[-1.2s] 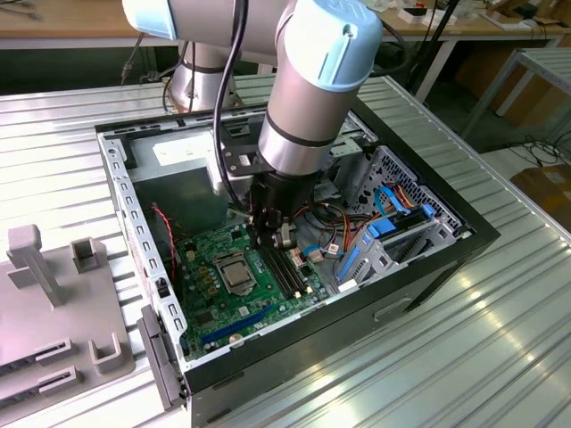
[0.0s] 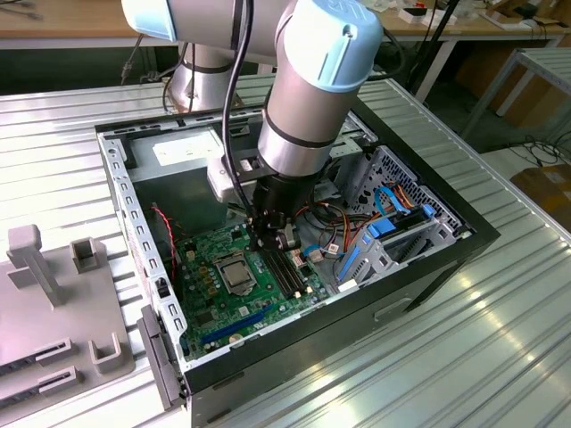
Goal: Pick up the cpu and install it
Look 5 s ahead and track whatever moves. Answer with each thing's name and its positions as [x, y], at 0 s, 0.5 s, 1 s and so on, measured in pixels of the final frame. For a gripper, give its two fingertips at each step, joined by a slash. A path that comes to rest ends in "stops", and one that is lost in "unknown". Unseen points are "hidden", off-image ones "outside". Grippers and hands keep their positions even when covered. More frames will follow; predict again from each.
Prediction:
gripper: [258, 247]/[258, 247] [258, 247]/[258, 248] [258, 248]/[258, 249] [259, 250]/[259, 251] [259, 252]/[259, 252] [259, 254]/[259, 254] [259, 257]/[259, 257] [260, 260]/[260, 261] [260, 263]/[260, 263] stops

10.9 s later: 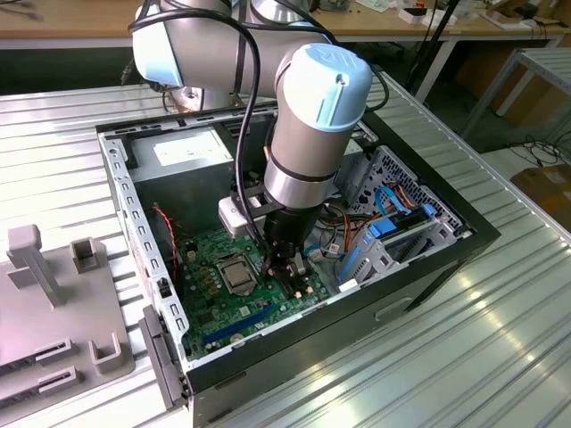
gripper: [268, 277]/[269, 277] [268, 277]/[269, 277] [268, 277]/[269, 277] [269, 276]/[269, 276] [269, 275]/[269, 275] [269, 274]/[269, 274] [269, 273]/[270, 273] [270, 271]/[270, 271] [271, 268]/[271, 268] stops

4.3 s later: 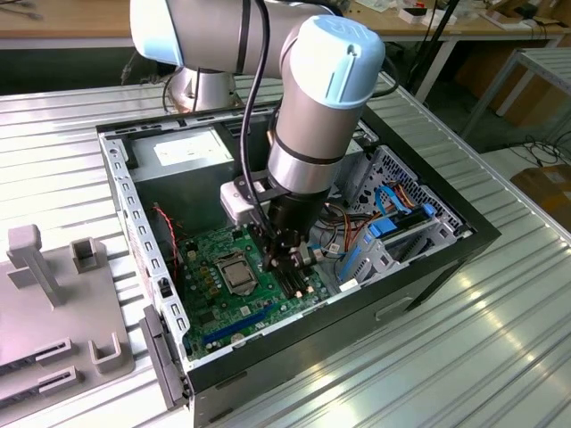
gripper: [271, 267]/[271, 268] [272, 266]/[272, 266] [272, 264]/[272, 265] [272, 264]/[272, 265] [273, 263]/[273, 263] [272, 263]/[272, 263] [274, 269]/[274, 269] [273, 274]/[274, 274] [273, 278]/[274, 279] stops

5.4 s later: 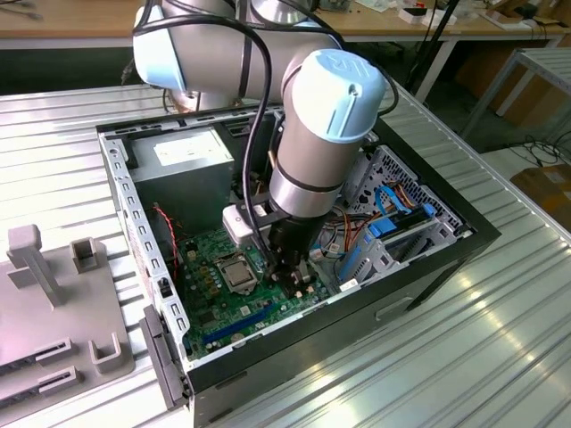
gripper: [271, 280]/[271, 280] [270, 275]/[270, 275] [269, 268]/[270, 268] [269, 262]/[269, 262] [269, 258]/[269, 258] [269, 252]/[269, 253] [268, 251]/[268, 251] [270, 258]/[271, 258] [271, 266]/[272, 266] [274, 275]/[274, 276] [274, 281]/[274, 282]

